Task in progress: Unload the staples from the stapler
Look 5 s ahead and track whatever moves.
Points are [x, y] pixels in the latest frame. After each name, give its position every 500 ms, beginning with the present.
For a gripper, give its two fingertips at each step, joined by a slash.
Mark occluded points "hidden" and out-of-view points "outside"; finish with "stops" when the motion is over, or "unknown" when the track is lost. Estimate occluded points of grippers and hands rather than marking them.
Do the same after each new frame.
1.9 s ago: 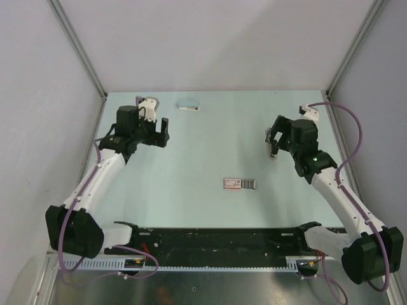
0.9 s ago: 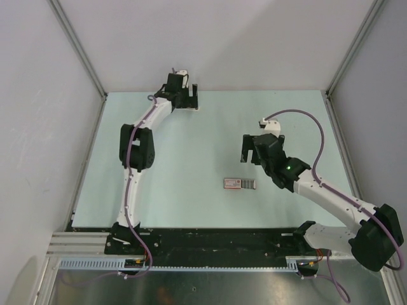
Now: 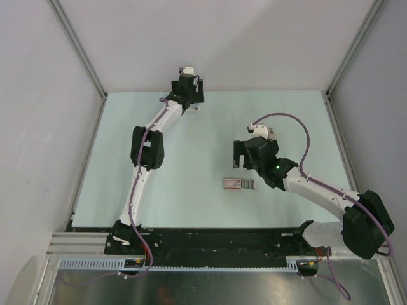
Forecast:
light blue stapler: [188, 105] [188, 105] hidden hidden [189, 105] [189, 105] [189, 105] [188, 105] [173, 129] [165, 155] [172, 170]
robot's left gripper: [183, 97]/[200, 97] [180, 101]/[197, 102] [175, 112]/[193, 113] [171, 116]/[189, 116] [188, 101]/[207, 100] [179, 107]/[197, 104] [182, 109]/[194, 106] [186, 108]/[190, 107] [174, 126]/[179, 125] [163, 164]/[168, 164] [167, 171]/[181, 171]
robot's right gripper: [235, 157]/[256, 156] [238, 155]/[258, 154] [237, 154]/[255, 153] [235, 157]/[253, 156] [234, 158]/[252, 156] [234, 157]/[251, 156] [238, 155]/[253, 155] [239, 154]/[251, 154] [237, 156]/[248, 156] [231, 162]/[243, 161] [227, 166]/[239, 165]

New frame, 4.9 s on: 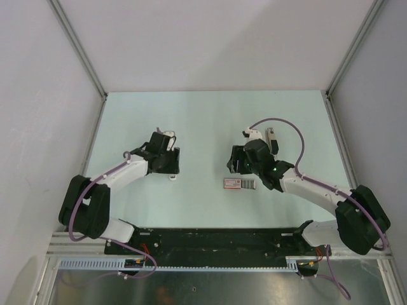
light blue stapler: [172, 170] [172, 170] [172, 170] hidden hidden [170, 157] [166, 145] [161, 142] [161, 145] [163, 151] [168, 159]
robot's left gripper: [167, 170]/[179, 171] [162, 153]/[181, 153] [127, 151]/[147, 149] [124, 153]/[144, 152] [122, 158]/[143, 156] [135, 162]/[152, 164] [150, 161]/[160, 167] [153, 157]/[163, 164] [157, 159]/[157, 159] [154, 164]/[155, 164] [151, 168]/[151, 169]
robot's right gripper: [228, 165]/[239, 164] [207, 169]/[223, 166] [167, 169]/[184, 164] [169, 174]/[183, 170] [173, 174]/[179, 172] [171, 172]/[177, 170] [166, 151]/[172, 152] [159, 155]/[164, 156] [158, 157]/[163, 159] [161, 165]/[166, 166] [167, 180]/[172, 179]

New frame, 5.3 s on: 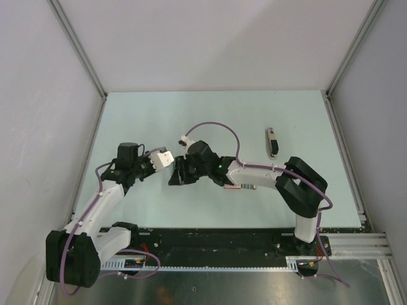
light blue stapler: [171, 163] [171, 165] [173, 157] [174, 147] hidden [171, 175] stops
black and beige stapler: [272, 142] [272, 142] [272, 142] [272, 142] [272, 142] [272, 142] [272, 142] [272, 142] [272, 142] [271, 143] [261, 144]
robot's left gripper: [151, 166]/[151, 166] [151, 163]/[151, 163] [162, 168]/[165, 175] [154, 146]/[168, 161] [131, 138]/[150, 144] [132, 140]/[151, 145] [133, 141]/[152, 145] [166, 149]/[182, 159] [171, 151]/[187, 161] [167, 149]/[184, 159] [167, 149]/[183, 158]
robot's right gripper: [170, 182]/[175, 181] [172, 184]/[177, 183] [172, 172]/[177, 171] [171, 164]/[177, 164] [176, 186]/[182, 184] [171, 185]/[179, 183] [166, 183]/[182, 179] [238, 135]/[260, 138] [264, 143]/[284, 146] [267, 144]/[279, 146] [265, 146]/[271, 147]

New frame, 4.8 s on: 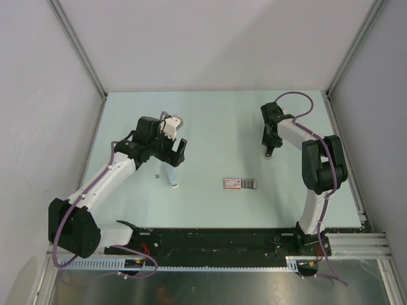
black and beige stapler: [270, 144] [241, 146] [211, 148] [198, 148] [197, 146] [200, 147] [204, 149] [209, 156] [213, 161] [215, 166] [215, 170]
robot's left gripper: [166, 149]/[184, 159] [176, 146]/[192, 156] [188, 159]/[200, 168] [189, 162]/[199, 172] [191, 164]/[195, 168] [191, 165]/[191, 165] [189, 160]/[189, 160] [187, 156]/[187, 156] [184, 152]/[184, 152] stops
robot's right gripper: [268, 146]/[273, 147] [238, 149]/[243, 150] [205, 149]/[210, 150] [196, 150]/[201, 151] [194, 151]/[199, 152] [195, 156]/[200, 158] [202, 161]/[207, 162] [211, 171]/[216, 171] [218, 177]/[223, 176] [221, 181]/[226, 180] [224, 188]/[229, 186]

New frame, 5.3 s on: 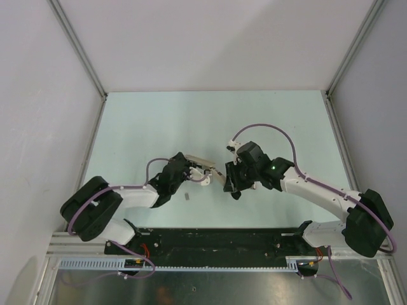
black and beige stapler: [214, 172] [212, 148] [211, 148] [207, 147] [205, 148] stops
robot's left gripper: [182, 155]/[182, 155] [202, 159]/[204, 166] [180, 141]/[189, 152] [174, 146]/[186, 160] [171, 150]/[184, 167] [177, 157]/[185, 176] [181, 148]/[185, 168] [181, 155]/[183, 174] [183, 157]/[183, 171] [182, 161]/[182, 167] [185, 167]/[185, 168]
robot's right gripper: [225, 188]/[231, 186] [213, 155]/[218, 155] [211, 146]/[216, 147] [208, 145]/[213, 144] [197, 145]/[209, 144] [208, 138]/[225, 139] [241, 145]/[257, 149] [244, 147]/[259, 152] [245, 145]/[257, 149] [247, 146]/[257, 150] [247, 151]/[256, 154]

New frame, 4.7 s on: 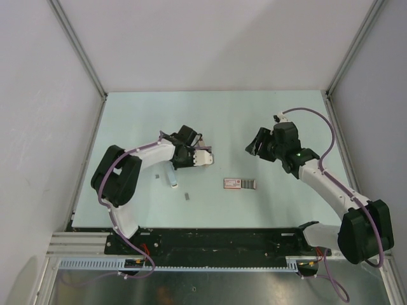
grey staple strip: hidden hidden [208, 165] [221, 148] [226, 128] [230, 134] [229, 135] [228, 136] [231, 140] [244, 158] hidden
robot's left gripper: [182, 165]/[182, 166] [192, 162]/[193, 162] [209, 158]/[209, 159] [222, 146]/[222, 146] [227, 125]/[227, 125] [230, 133]/[230, 133] [229, 134]/[229, 134] [229, 135]/[229, 135] [219, 129]/[220, 128] [194, 129]/[201, 132] [189, 141]/[197, 147]
robot's right gripper: [247, 149]/[257, 152] [247, 156]/[257, 159] [244, 166]/[257, 169] [234, 150]/[246, 149] [232, 148]/[241, 142] [227, 140]/[233, 136] [226, 139]/[230, 137] [226, 139]/[228, 138] [228, 143]/[229, 142] [245, 165]/[247, 165] [247, 180]/[249, 180]

